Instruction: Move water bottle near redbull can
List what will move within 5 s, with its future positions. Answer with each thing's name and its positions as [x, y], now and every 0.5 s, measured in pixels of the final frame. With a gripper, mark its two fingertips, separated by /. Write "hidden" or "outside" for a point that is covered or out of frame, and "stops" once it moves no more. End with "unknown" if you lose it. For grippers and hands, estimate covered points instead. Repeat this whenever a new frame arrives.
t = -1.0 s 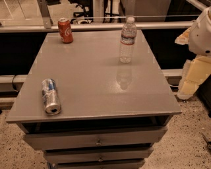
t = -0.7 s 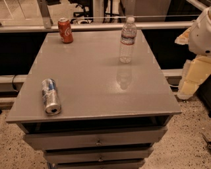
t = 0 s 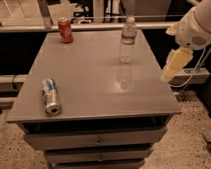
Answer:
clear plastic water bottle: [128, 41] [128, 41] [128, 41] [128, 41] [128, 41] [129, 39] [130, 37] [129, 34] [129, 33] [107, 44] [90, 51]
robot gripper: [164, 79]/[167, 32] [149, 66]/[159, 27] [138, 59]/[153, 25] [131, 54]/[147, 25] [123, 50]/[138, 27] [122, 46]/[133, 29] [122, 41]/[128, 32] [121, 39]/[127, 28] [120, 38]/[127, 27] [99, 50]/[105, 36] [82, 58]/[89, 43]

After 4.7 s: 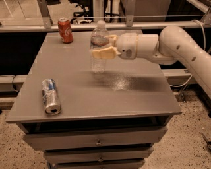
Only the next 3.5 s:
clear plastic water bottle: [100, 48] [86, 53] [72, 59] [62, 63] [61, 66] [59, 68] [60, 68] [61, 67]
robot gripper: [91, 53]/[98, 40] [77, 60]/[84, 45] [64, 66]/[71, 50] [54, 71]/[61, 53] [52, 75]/[60, 52] [51, 79]/[60, 51] [62, 79]/[70, 43] [73, 76]/[81, 36]

